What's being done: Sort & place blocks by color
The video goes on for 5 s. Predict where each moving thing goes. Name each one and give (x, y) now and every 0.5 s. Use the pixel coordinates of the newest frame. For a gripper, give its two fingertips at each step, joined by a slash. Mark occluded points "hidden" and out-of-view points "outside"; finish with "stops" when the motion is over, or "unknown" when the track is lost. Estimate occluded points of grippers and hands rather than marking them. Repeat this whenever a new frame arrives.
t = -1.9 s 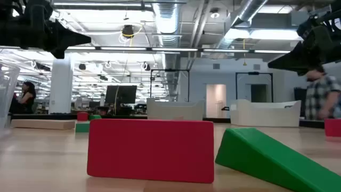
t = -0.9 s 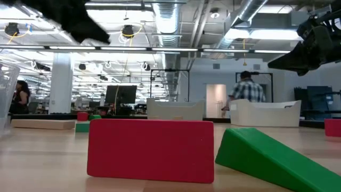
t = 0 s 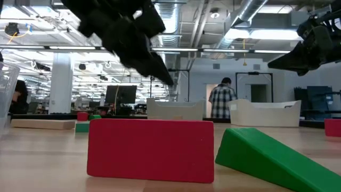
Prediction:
natural wood arch block: (166, 123) (166, 123) hidden hidden hidden (172, 74) (183, 48) (175, 60) (169, 69) hidden hidden
robot's left gripper: (174, 85)/(168, 81) (175, 114)/(169, 113) (165, 124)/(158, 125) (177, 132)/(173, 133) (175, 122)/(173, 122) (185, 77)/(183, 76) (199, 42)/(196, 38) (189, 43)/(189, 40) (178, 76)/(180, 74) (173, 95)/(179, 91) (179, 63)/(184, 55)
robot's right gripper: (269, 67)/(268, 68) (269, 67)/(268, 67) (269, 67)/(268, 68) (269, 67)/(268, 67) (269, 67)/(268, 67) (269, 67)/(268, 67) (269, 67)/(268, 67) (265, 53)/(265, 54) (264, 52)/(265, 53) (263, 46)/(264, 50) (263, 44)/(265, 50)

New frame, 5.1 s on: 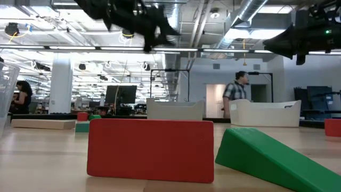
red rectangular block: (336, 127) (336, 127) (336, 127) (336, 127) (336, 127) (336, 127) (336, 127) (336, 127) (327, 118) (304, 110) (278, 102)
robot's left gripper: (177, 42)/(182, 34) (161, 5)/outside (125, 16)/(125, 5) (119, 25)/(119, 15) (115, 17)/(114, 8) (109, 21)/(106, 10) (108, 23)/(104, 12) stops
robot's right gripper: (263, 42)/(265, 48) (264, 38)/(265, 43) (264, 38)/(265, 43) (256, 31)/(257, 37) (261, 46)/(261, 51) (291, 72)/(288, 76) (339, 112)/(327, 110) outside/(332, 120) outside/(340, 131) (256, 81)/(256, 82) (241, 70)/(242, 70)

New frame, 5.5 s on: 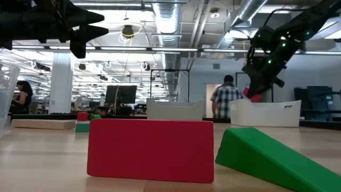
teal green rectangular block: (83, 127) (83, 127) (83, 127) (83, 127) (83, 127) (83, 127) (84, 127) (91, 128) (90, 125) (98, 121) (83, 53)
robot's left gripper: (108, 29)/(104, 18) (108, 35)/(104, 24) (108, 37)/(105, 26) (108, 38)/(105, 27) (115, 50)/(114, 40) (103, 90)/(96, 88) (91, 123)/(72, 128) (107, 115)/(87, 120) (102, 135)/(79, 140) (99, 126)/(96, 126) (60, 45)/(57, 44)
robot's right gripper: (246, 97)/(248, 98) (244, 97)/(250, 99) (233, 52)/(236, 57) (225, 38)/(226, 44) (220, 37)/(221, 43) (219, 32)/(220, 38) (221, 28)/(221, 34) (221, 30)/(222, 36) (221, 30)/(222, 37) (222, 31)/(222, 37) (223, 34)/(223, 40)

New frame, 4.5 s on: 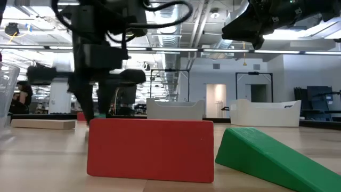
teal green rectangular block: (98, 121) (83, 53) hidden hidden hidden hidden hidden hidden hidden hidden hidden
robot's left gripper: (99, 126)/(96, 126) (60, 45)/(57, 44) outside outside outside (98, 20)/(94, 15) (117, 14)/(115, 6) (119, 18)/(119, 12) (111, 66)/(115, 64) (103, 59)/(108, 59) (95, 78)/(103, 78)
robot's right gripper: (222, 31)/(222, 37) (223, 34)/(223, 40) (220, 27)/(220, 34) (220, 27)/(220, 34) (220, 29)/(221, 36) (221, 28)/(221, 35) (221, 30)/(221, 37) (201, 18)/(204, 25) (194, 5)/(198, 12) (224, 5)/(224, 11) (242, 3)/(242, 10)

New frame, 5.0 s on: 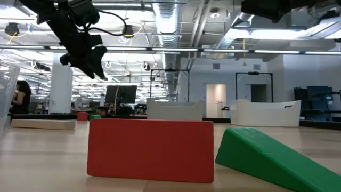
robot's left gripper: (95, 78)/(103, 78) (91, 89)/(100, 89) (87, 105)/(95, 107) (86, 105)/(94, 107) (85, 103)/(96, 104) (86, 102)/(96, 103) (87, 101)/(98, 102) (86, 105)/(97, 106) (88, 105)/(97, 106) (80, 102)/(83, 104) (83, 107)/(81, 111)

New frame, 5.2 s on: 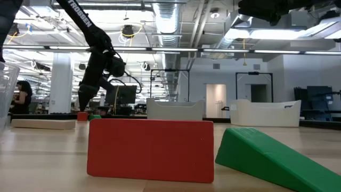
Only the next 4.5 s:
small red cube: (83, 116) (83, 116) (83, 116) (82, 116) (80, 116) (97, 102) (137, 50) (152, 34) (154, 38) (155, 41)
robot's left gripper: (84, 106)/(82, 111) (86, 108)/(85, 112) (85, 108)/(85, 112) (82, 114)/(82, 118) (80, 114)/(80, 115) (96, 101)/(96, 102) (145, 47)/(146, 45) (150, 34)/(151, 30) (154, 45)/(156, 42) (153, 45)/(155, 42)
robot's right gripper: (239, 5)/(239, 12) (239, 5)/(239, 12) (239, 5)/(239, 12) (238, 5)/(239, 12) (238, 5)/(239, 12) (239, 6)/(239, 12) (239, 4)/(239, 11) (238, 4)/(238, 11) (222, 24)/(224, 29) (217, 29)/(220, 34)

